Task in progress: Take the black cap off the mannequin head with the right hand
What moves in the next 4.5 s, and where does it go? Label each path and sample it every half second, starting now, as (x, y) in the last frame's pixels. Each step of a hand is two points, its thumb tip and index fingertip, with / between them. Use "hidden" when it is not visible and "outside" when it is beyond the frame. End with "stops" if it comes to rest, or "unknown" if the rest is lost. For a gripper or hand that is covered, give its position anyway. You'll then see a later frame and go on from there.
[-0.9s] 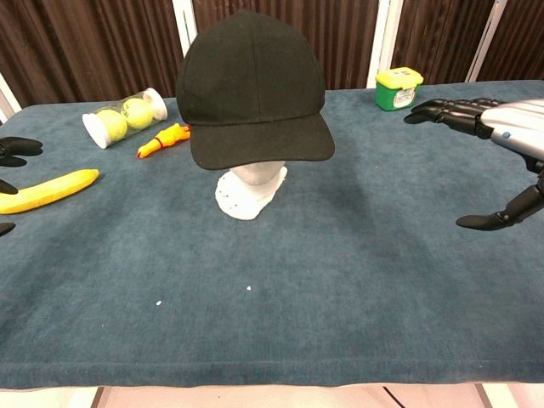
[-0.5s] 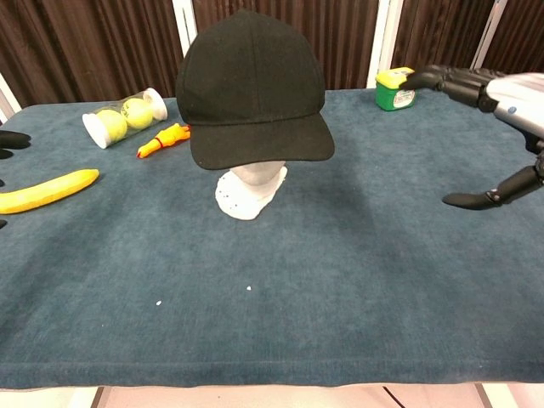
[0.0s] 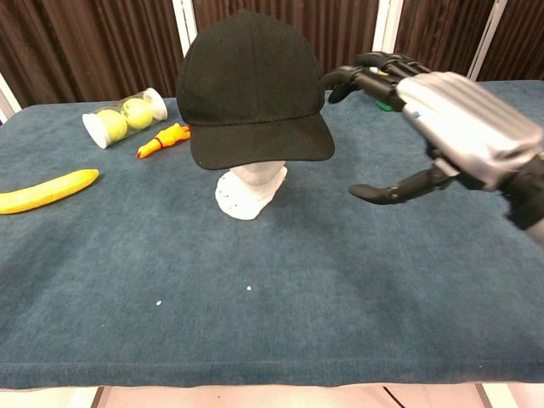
black baseball cap: (253, 92) (253, 92) (253, 92) (251, 79) (247, 46) (235, 3) hidden (411, 53) (391, 165) (398, 185)
right robot hand: (349, 190)/(320, 83) (288, 173)/(275, 108) (284, 162)/(281, 118) (285, 141)/(301, 125) (276, 100)/(324, 105) (258, 27)/(306, 25) outside (421, 85)/(444, 81) (420, 218)/(445, 206) (466, 298)/(409, 200)

